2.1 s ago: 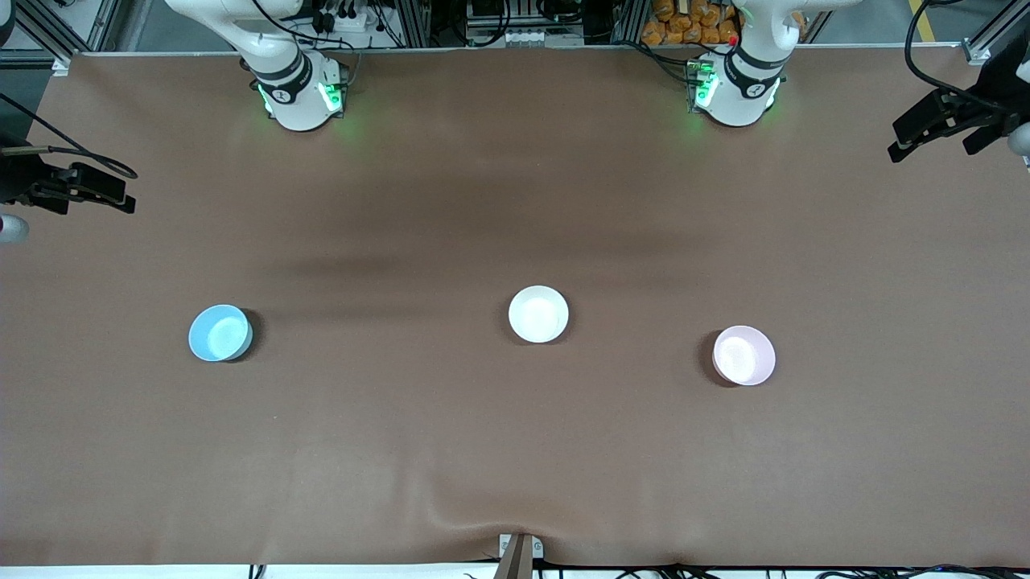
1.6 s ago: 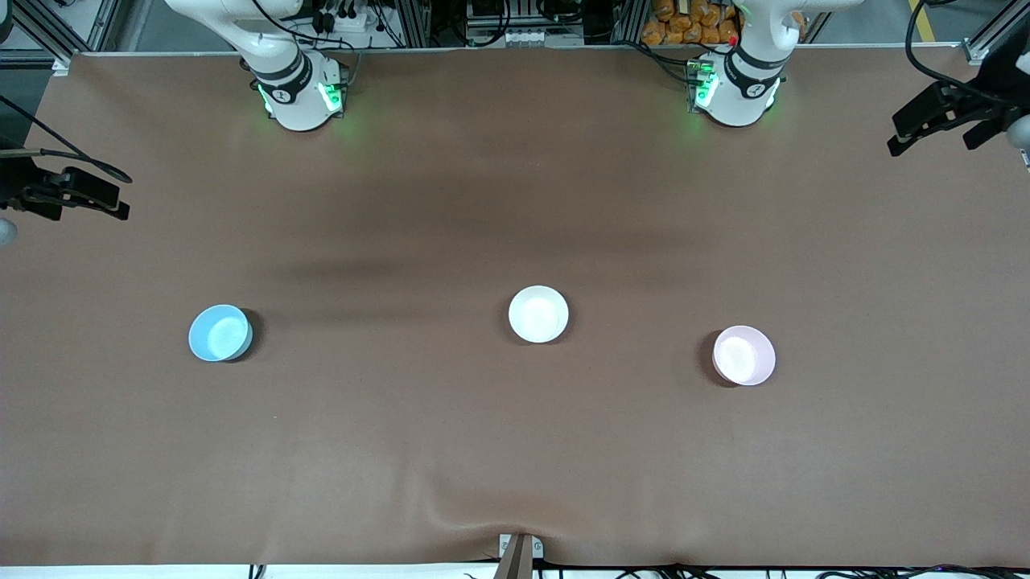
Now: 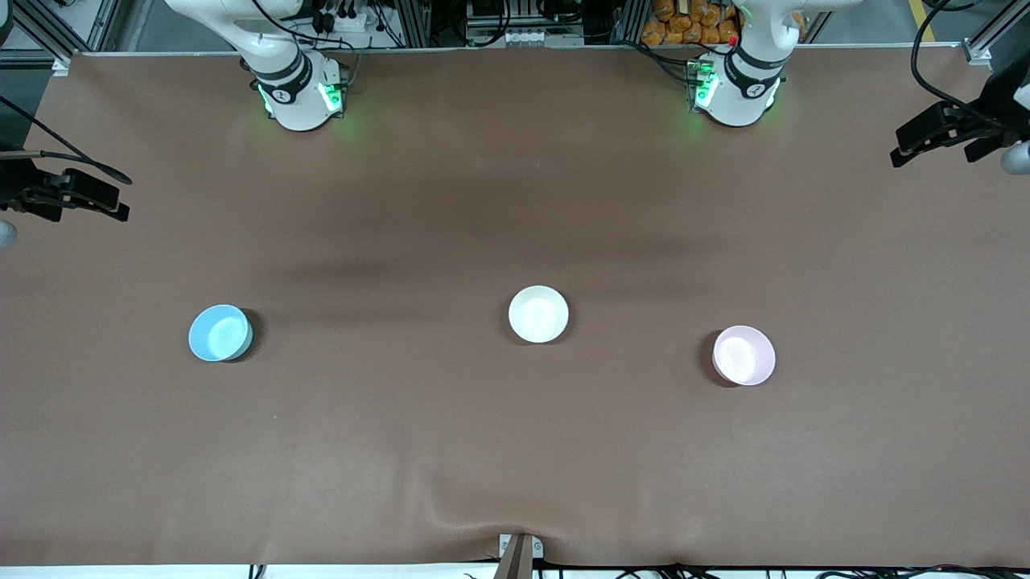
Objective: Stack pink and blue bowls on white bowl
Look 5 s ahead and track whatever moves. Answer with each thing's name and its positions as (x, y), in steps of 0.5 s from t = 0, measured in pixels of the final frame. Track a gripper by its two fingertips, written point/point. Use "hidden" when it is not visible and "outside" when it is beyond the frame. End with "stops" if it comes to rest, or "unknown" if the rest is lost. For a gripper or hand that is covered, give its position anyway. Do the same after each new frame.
pink bowl: (744, 355) (744, 355) (744, 355) (744, 355) (744, 355) (744, 355) (744, 355) (742, 355) (730, 340) (681, 319) (608, 314)
robot's left gripper: (895, 162)/(963, 157) (869, 177)/(935, 174) (848, 233)/(907, 229) (807, 282)/(858, 278) (780, 322)/(823, 318) (768, 340)/(801, 337) (766, 347)/(785, 345) (766, 353)/(771, 353) (764, 344)/(766, 344) (695, 304)/(696, 304) (604, 293)/(605, 293)
robot's right gripper: (63, 215)/(125, 215) (65, 216)/(126, 216) (66, 216)/(128, 216) (67, 217)/(128, 216) (67, 218)/(128, 217) (67, 218)/(128, 217) (70, 220)/(131, 220) (82, 231)/(141, 231) (95, 238)/(150, 239) (112, 278)/(161, 283) (114, 306)/(159, 313)

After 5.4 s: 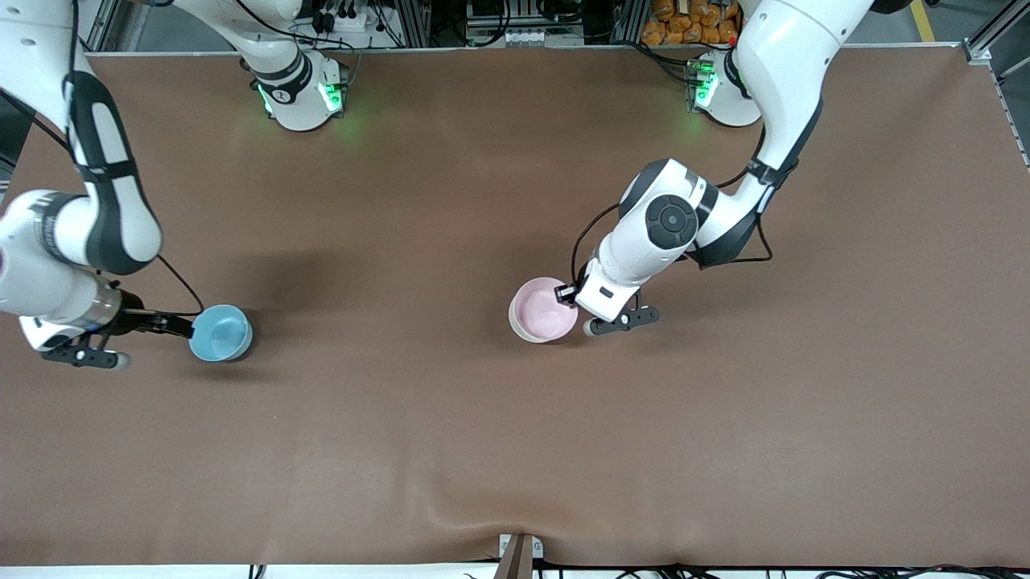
blue bowl: (221, 333) (221, 333) (222, 330) (227, 324) (297, 312) (437, 285) (500, 298) (523, 301) (532, 307) stops
robot's left gripper: (570, 303)/(571, 303) (561, 308)/(562, 308) (562, 305)/(565, 305) (593, 314)/(628, 305) (782, 287)/(840, 279) (835, 270)/(902, 265) (859, 212)/(929, 206) (854, 176)/(923, 170) stops
robot's right gripper: (146, 327)/(189, 333) (178, 334)/(214, 339) (195, 336)/(199, 336) (202, 325)/(204, 325) (272, 313)/(273, 313) (414, 279)/(416, 280) (483, 290)/(485, 291) (505, 293)/(507, 294) (514, 301)/(515, 302) (505, 300)/(519, 308) (486, 307)/(517, 325)

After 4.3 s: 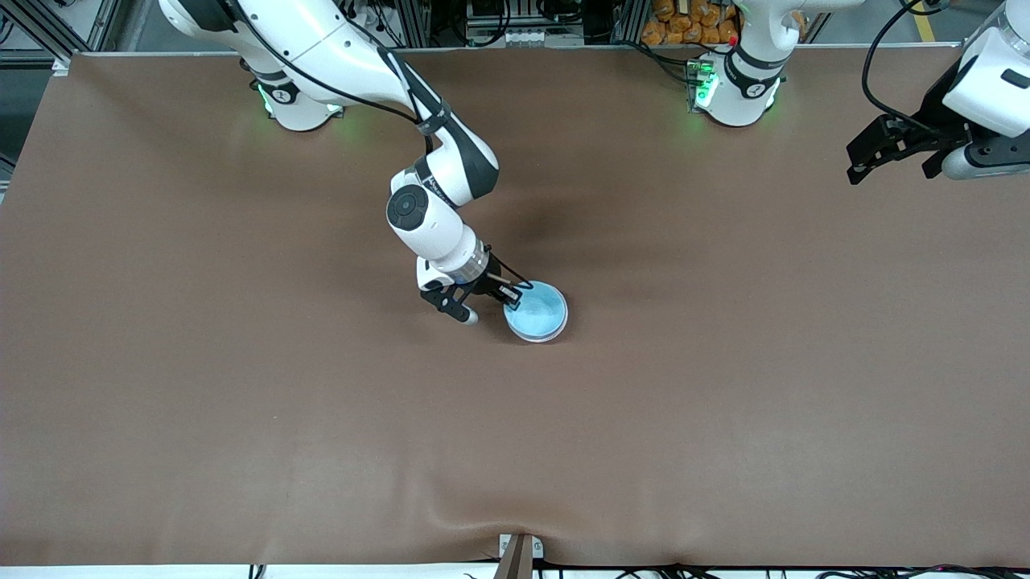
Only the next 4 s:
robot's right gripper: (509, 302)/(515, 305) (494, 300)/(524, 317) (443, 313)/(478, 331) (319, 304)/(356, 319) (164, 275)/(203, 282) (88, 233)/(142, 234) (38, 205)/(101, 206) stops

